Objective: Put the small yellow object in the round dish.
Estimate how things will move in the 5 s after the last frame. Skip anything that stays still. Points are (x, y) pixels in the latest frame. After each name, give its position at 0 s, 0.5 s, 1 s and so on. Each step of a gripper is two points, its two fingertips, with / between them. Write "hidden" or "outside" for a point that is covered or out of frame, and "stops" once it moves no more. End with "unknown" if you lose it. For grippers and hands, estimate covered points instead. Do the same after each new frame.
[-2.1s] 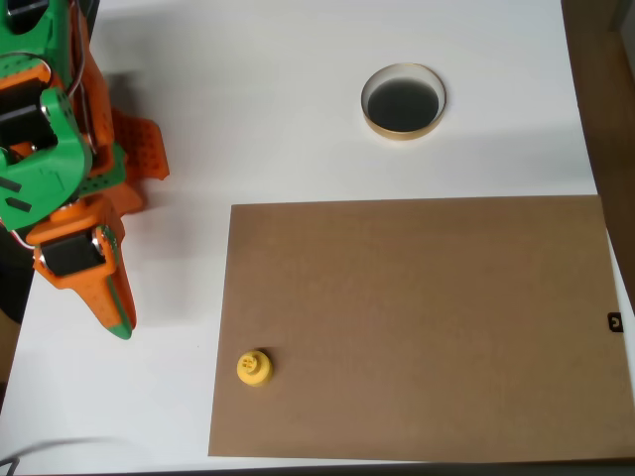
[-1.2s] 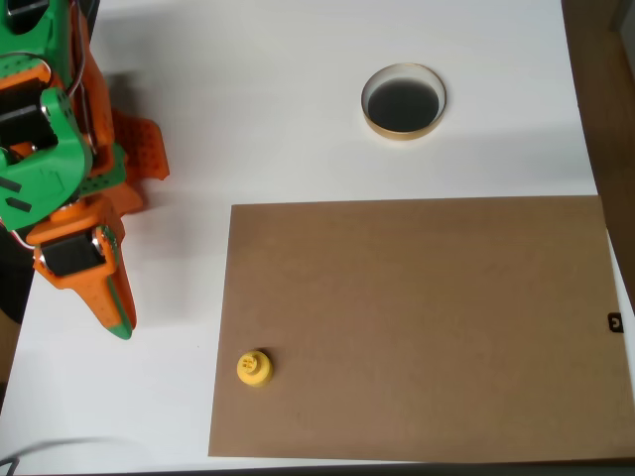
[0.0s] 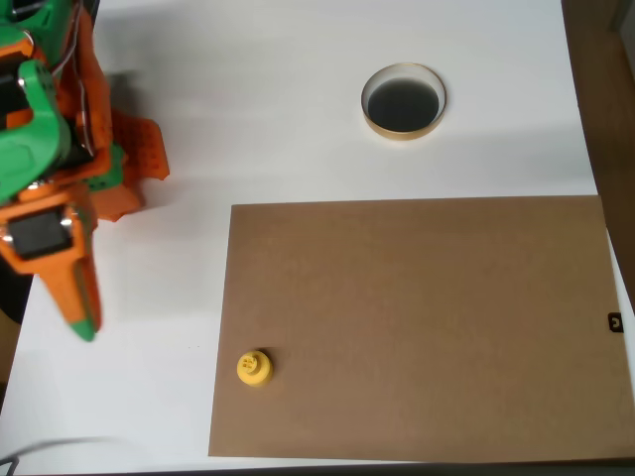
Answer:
small yellow cylinder with knob: (254, 368) (254, 368) (254, 368) (254, 368) (254, 368) (254, 368) hidden hidden (285, 299) (324, 217) (354, 143)
gripper: (98, 336)/(96, 339) (90, 340)/(82, 354) (166, 333)/(184, 359) (205, 343)/(234, 378) (224, 352)/(259, 390) (243, 358)/(277, 394) (247, 363)/(260, 378) (246, 355)/(260, 369) (274, 297)/(294, 304) (314, 223)/(336, 221) (346, 147)/(366, 141)

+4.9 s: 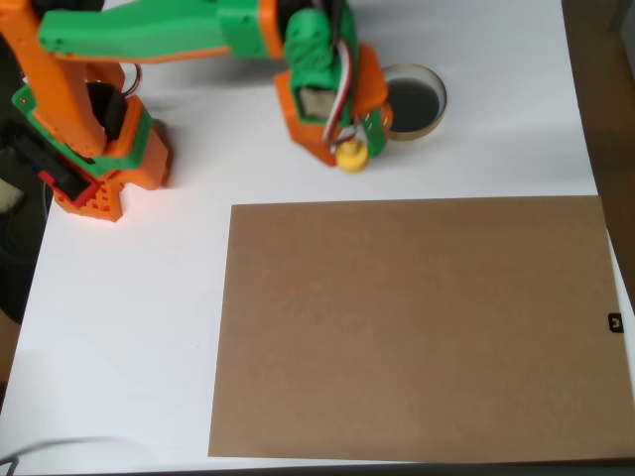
small yellow cylinder with knob: (351, 155) (367, 94) (388, 89) (399, 86) (399, 87) (394, 89) stops
gripper: (339, 164)/(360, 159) (355, 107)/(373, 99) (391, 94)/(408, 84) (390, 101)/(407, 93) (389, 94)/(417, 81) (376, 94)/(412, 73) (330, 118)/(366, 92) (289, 248)/(340, 234) (235, 365)/(280, 391) (142, 387)/(150, 431) (122, 352)/(113, 388)

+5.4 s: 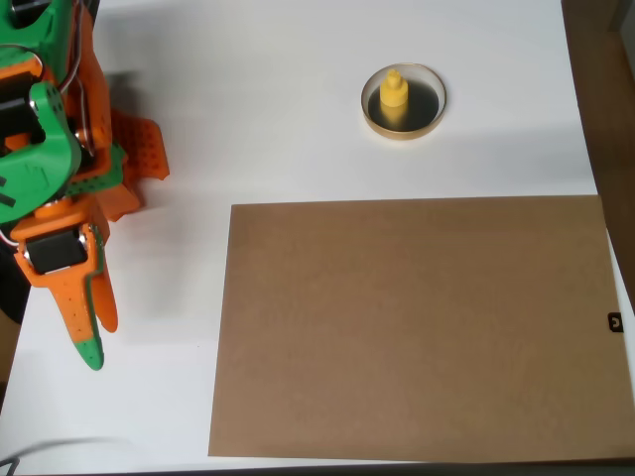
gripper: (112, 338)/(101, 370) (110, 339)/(104, 360) (98, 345)/(98, 346) (99, 334)/(98, 335) (102, 341)/(102, 341) (76, 346)/(76, 346) (102, 340)/(102, 340) stops

